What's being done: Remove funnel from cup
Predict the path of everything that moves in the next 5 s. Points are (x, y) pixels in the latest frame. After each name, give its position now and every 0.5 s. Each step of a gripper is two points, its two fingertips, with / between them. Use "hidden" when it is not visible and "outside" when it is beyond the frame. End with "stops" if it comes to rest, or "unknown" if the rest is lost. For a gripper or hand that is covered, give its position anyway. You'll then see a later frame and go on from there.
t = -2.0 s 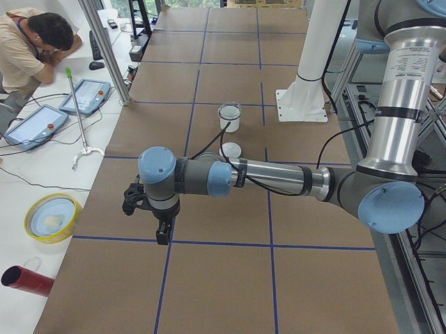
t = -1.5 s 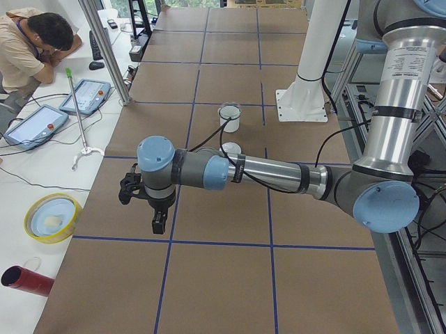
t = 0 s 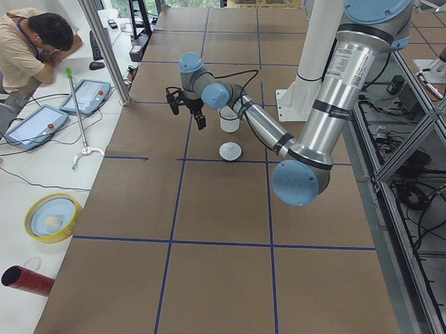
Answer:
clear glass funnel: (230, 111) (230, 111) (230, 111) (230, 110) (231, 107) (231, 103) (221, 99) (200, 93) (171, 107) (150, 123) (152, 126)
robot's left gripper: (205, 124)/(198, 110) (226, 109)/(217, 99) (227, 108)/(219, 100) (229, 110)/(222, 103) (229, 109)/(225, 106) (227, 103)/(227, 103) (218, 88)/(218, 88) (186, 85)/(186, 85) (153, 102)/(152, 102) (144, 118)/(144, 118) (150, 121)/(149, 119)

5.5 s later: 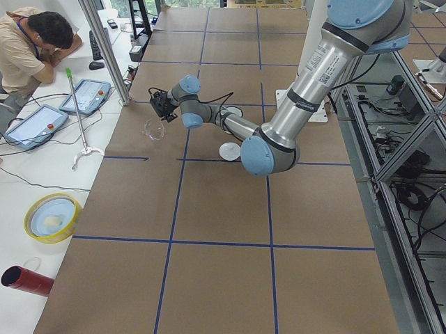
round white lid: (230, 151) (230, 151) (230, 151) (230, 151) (230, 151) (230, 151) (230, 151) (230, 151) (230, 151) (223, 142) (212, 126)
robot's left gripper: (164, 120)/(156, 107) (190, 122)/(182, 109) (220, 136)/(213, 124) (239, 147)/(232, 135) (240, 150)/(233, 139) (238, 151)/(232, 141) (236, 152)/(230, 143) (233, 152)/(227, 144) (230, 151)/(227, 146) (228, 147)/(225, 142) (212, 124)/(209, 120)

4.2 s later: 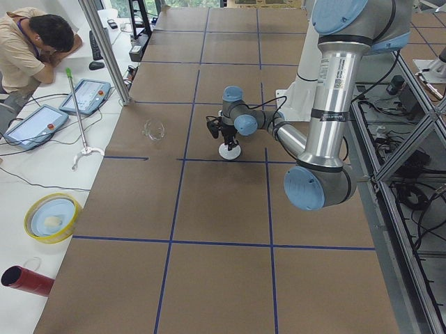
round white lid: (230, 151) (217, 135) (212, 119) (217, 113) (224, 112) (229, 111) stops
robot's left gripper: (230, 150)/(227, 146) (222, 140)/(219, 135) (211, 116)/(207, 112) (220, 110)/(216, 106) (226, 109)/(222, 105) (229, 110)/(225, 106) (231, 110)/(227, 107) (234, 110)/(230, 107) (235, 111)/(228, 107) (228, 111)/(220, 103) (205, 118)/(200, 105)

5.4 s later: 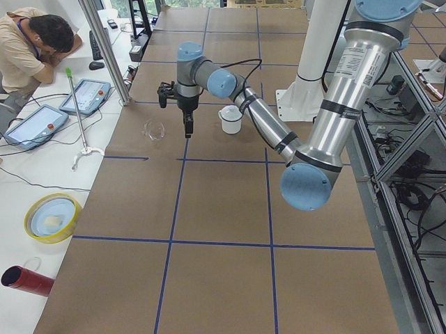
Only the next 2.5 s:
robot's left gripper: (187, 140)/(186, 124) (172, 203)/(179, 181) (182, 233)/(189, 207) (183, 229)/(189, 204) (185, 233)/(189, 207) (186, 239)/(189, 213)

